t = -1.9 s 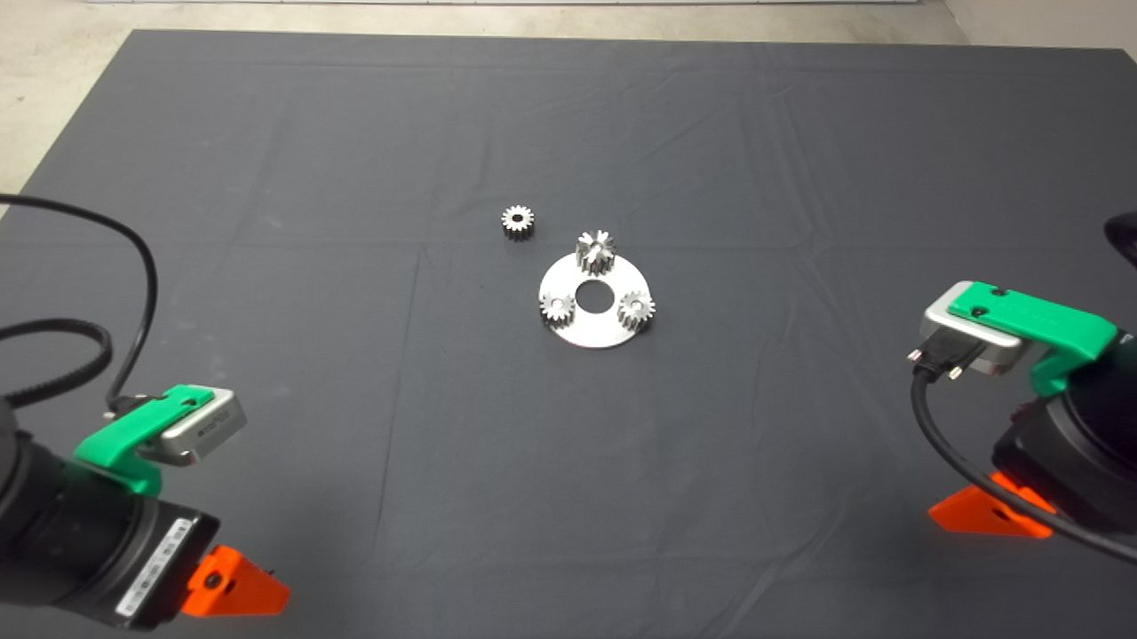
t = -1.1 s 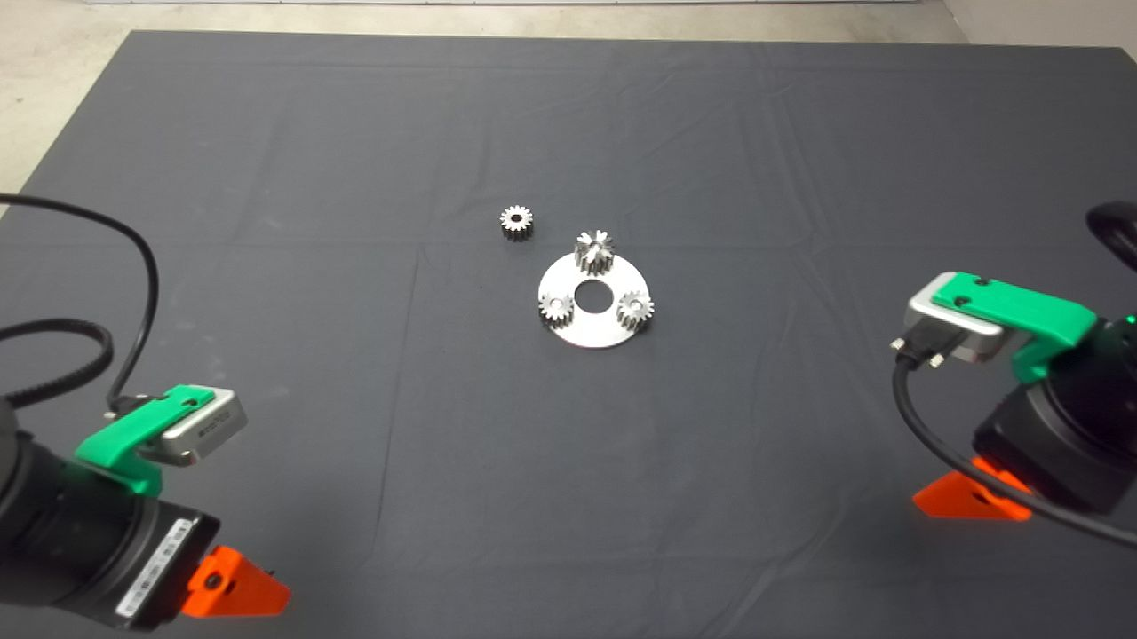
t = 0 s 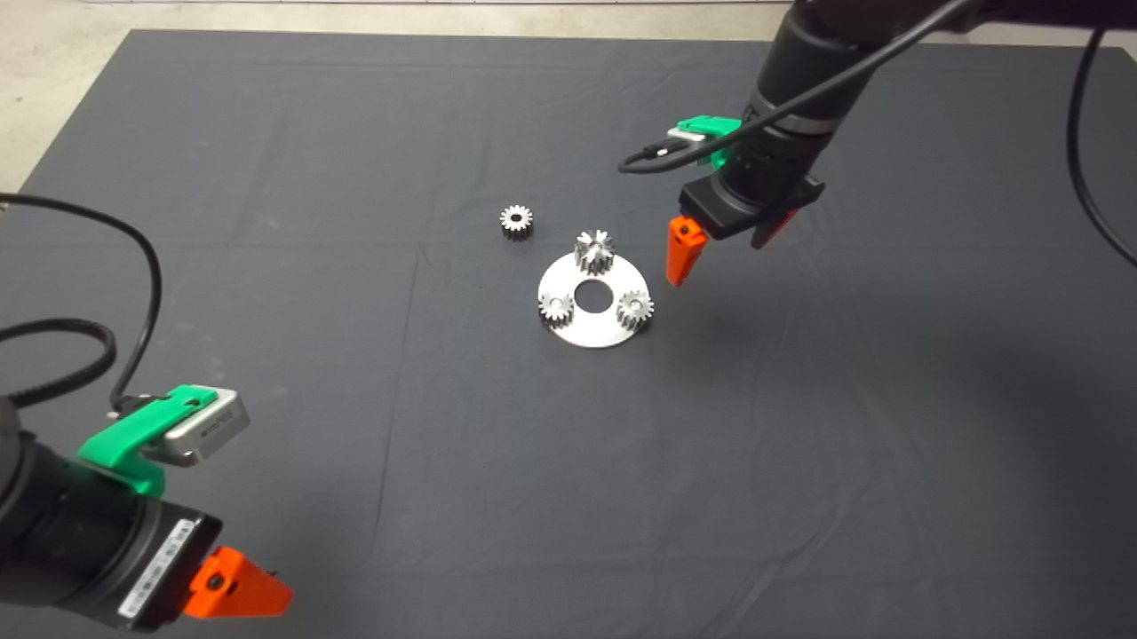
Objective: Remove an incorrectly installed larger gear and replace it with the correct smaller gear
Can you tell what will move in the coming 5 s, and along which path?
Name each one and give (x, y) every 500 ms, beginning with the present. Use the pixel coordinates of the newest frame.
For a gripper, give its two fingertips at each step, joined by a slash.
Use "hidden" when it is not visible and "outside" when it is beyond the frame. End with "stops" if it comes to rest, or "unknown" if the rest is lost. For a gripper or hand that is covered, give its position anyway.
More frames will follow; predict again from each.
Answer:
right gripper: (675, 284)/(757, 247) (637, 300)/(709, 259) (624, 296)/(691, 254) (607, 280)/(674, 241) (595, 283)/(660, 248) (587, 278)/(652, 242) (573, 269)/(637, 235) (565, 262)/(629, 228) (562, 258)/(626, 226) stops

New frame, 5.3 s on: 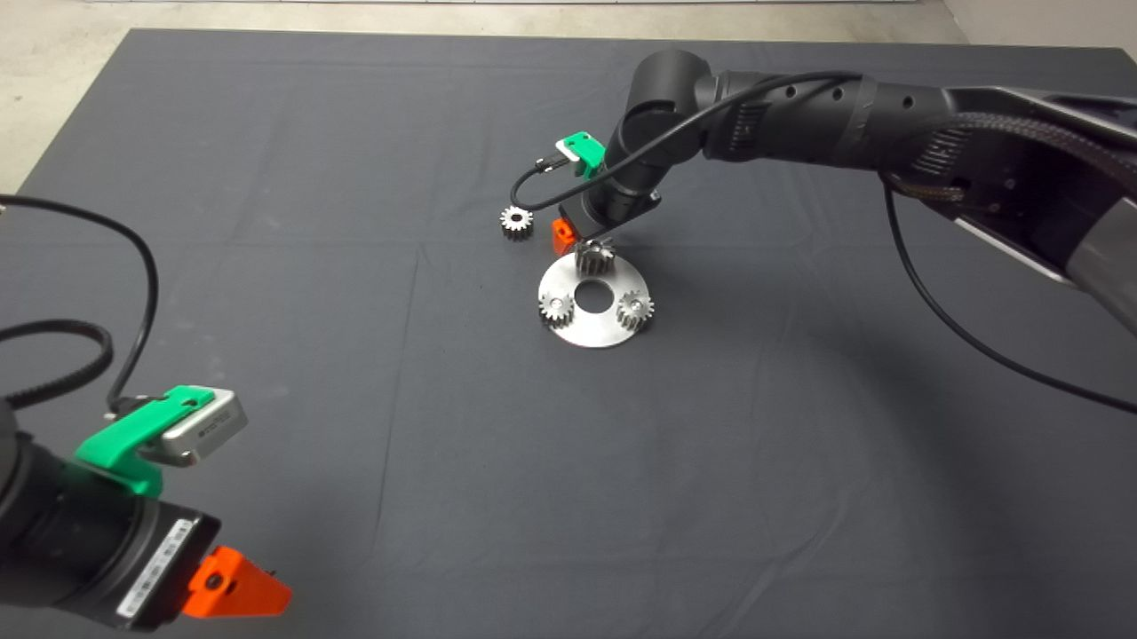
right gripper: (560, 254)/(622, 222) (570, 262)/(628, 230) (576, 266)/(631, 233) (579, 269)/(632, 234) (583, 272)/(633, 236) (579, 270)/(629, 236) (570, 273)/(624, 240) (571, 273)/(622, 241) (573, 272)/(621, 242) stops

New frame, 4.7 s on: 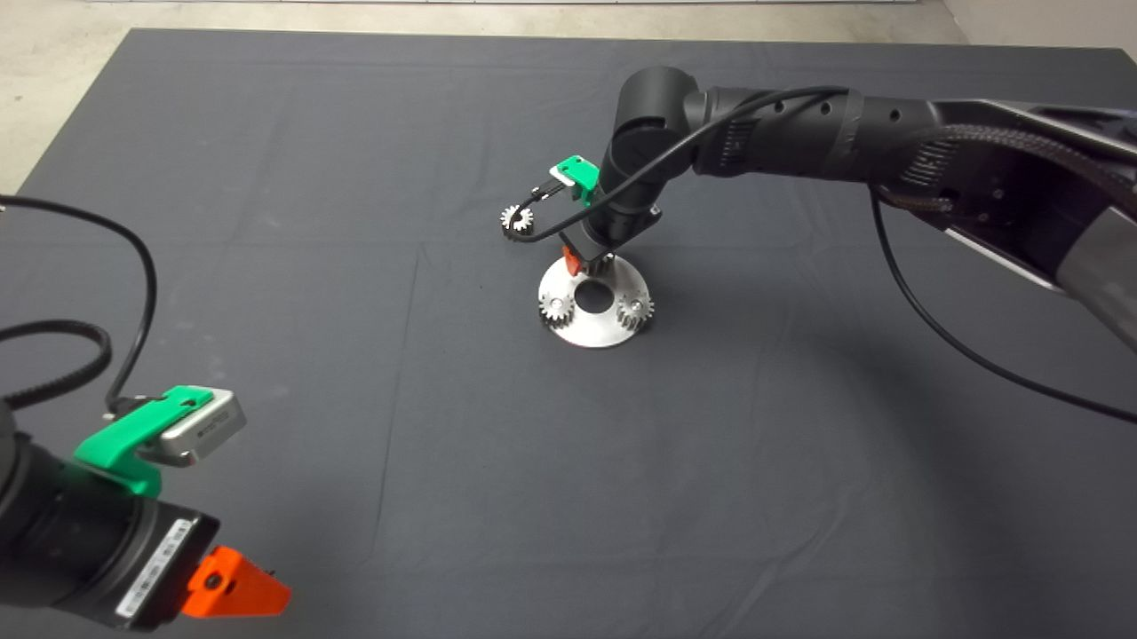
large metal bevel gear: (595, 252) hidden hidden hidden (595, 252) (595, 252) (595, 252) (595, 253) (597, 256) (599, 252) (612, 229)
right gripper: (574, 275)/(620, 247) (576, 282)/(620, 253) (579, 288)/(620, 258) (579, 288)/(620, 258) (579, 284)/(618, 254) (579, 276)/(618, 247) (576, 269)/(615, 244) (576, 268)/(615, 244) (579, 271)/(615, 246) (579, 266)/(617, 241) (588, 243)/(630, 218)

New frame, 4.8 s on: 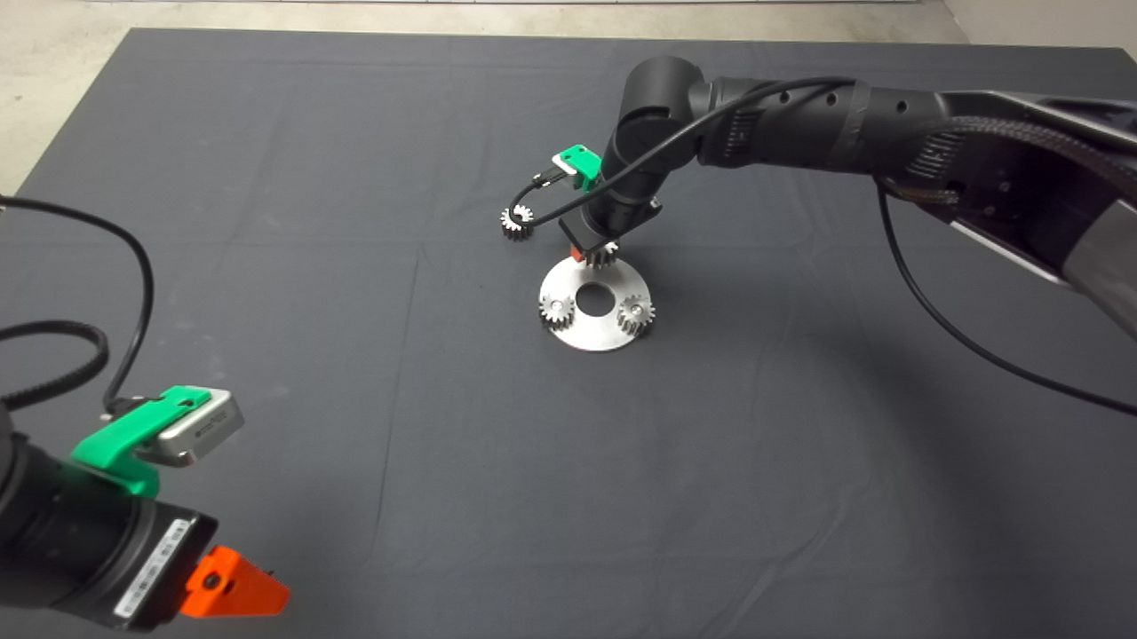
large metal bevel gear: (600, 245) (629, 205) (686, 243) (746, 287) (801, 327) (799, 336) (789, 351) (787, 355) (786, 358) (786, 364) (789, 373)
right gripper: (577, 259)/(618, 234) (604, 218)/(647, 194) (660, 256)/(704, 231) (717, 299)/(764, 274) (769, 339)/(819, 312) (769, 347)/(817, 320) (762, 362)/(808, 335) (760, 365)/(807, 339) (758, 367)/(806, 342) stops

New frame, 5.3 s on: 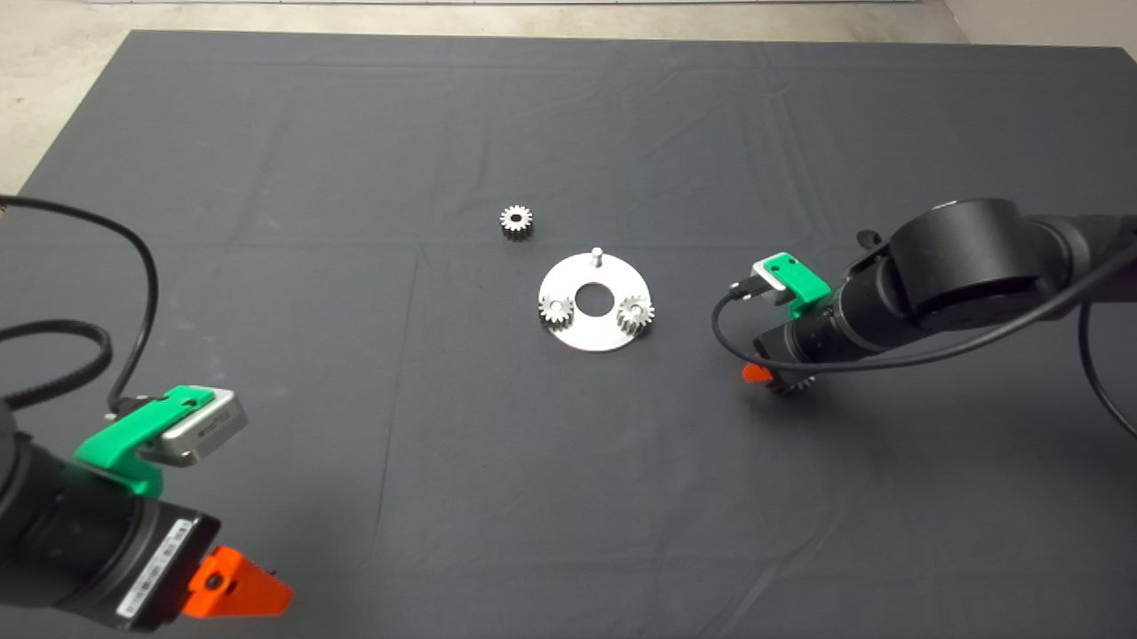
left gripper: (291, 602)/(226, 572) (346, 537)/(256, 502) (456, 418)/(357, 387) (553, 307)/(459, 280) (561, 264)/(472, 241) (541, 248)/(462, 230) (539, 237)/(462, 224) (538, 230)/(462, 218) (534, 226)/(459, 216) (538, 230)/(465, 220) (540, 231)/(473, 220)
right gripper: (744, 375)/(810, 337) (791, 278)/(858, 244) (837, 336)/(910, 301) (870, 357)/(945, 321) (883, 368)/(958, 332) stops

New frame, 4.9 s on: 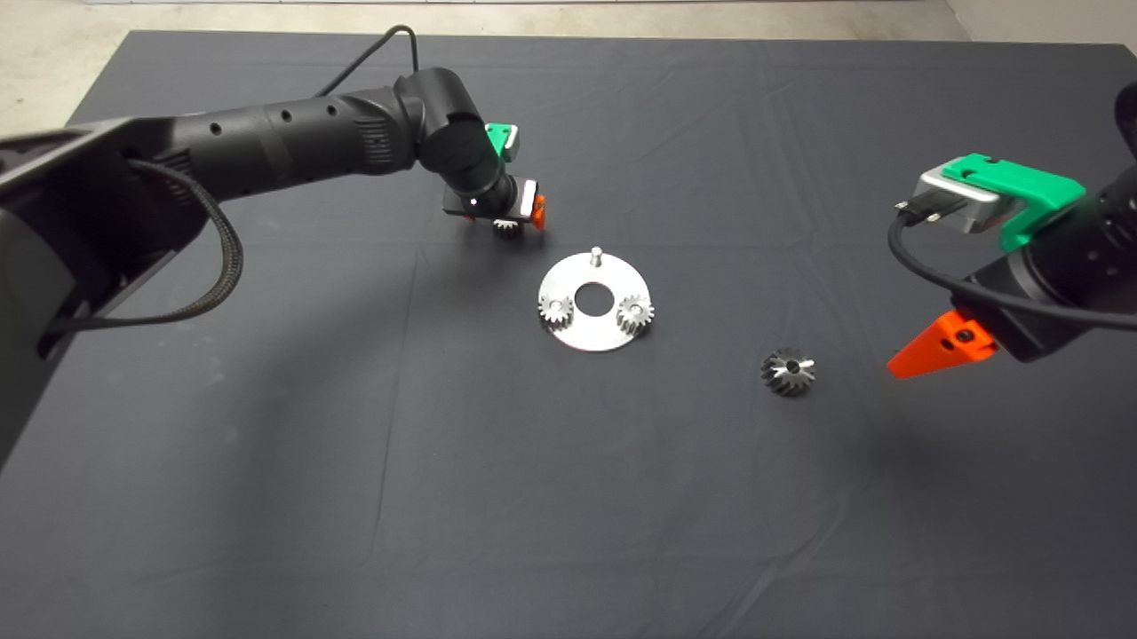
small silver spur gear: (506, 220) (506, 220) (508, 221) (509, 221) (512, 222) (518, 223) (523, 225) (527, 227) (541, 210) (572, 212) (583, 224)
left gripper: (542, 231)/(473, 220) (535, 231)/(476, 220) (533, 231)/(482, 221) (532, 231)/(489, 221) (532, 231)/(495, 222) (537, 231)/(501, 221) (541, 232)/(506, 221) (545, 234)/(509, 223) (560, 220)/(522, 208) (591, 223)/(552, 211) (603, 234)/(564, 222)

